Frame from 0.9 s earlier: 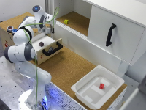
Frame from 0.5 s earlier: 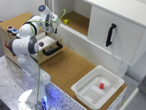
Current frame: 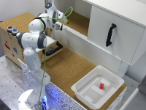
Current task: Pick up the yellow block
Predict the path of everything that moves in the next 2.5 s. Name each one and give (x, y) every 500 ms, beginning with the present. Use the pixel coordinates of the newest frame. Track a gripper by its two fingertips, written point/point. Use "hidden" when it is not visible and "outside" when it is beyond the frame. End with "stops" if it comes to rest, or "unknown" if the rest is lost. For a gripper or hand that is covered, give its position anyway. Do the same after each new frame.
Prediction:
gripper: (63, 22)/(57, 20) (67, 20)/(61, 18) (68, 20)/(62, 18) (68, 21)/(62, 19) (68, 21)/(64, 20) (67, 19)/(65, 18)

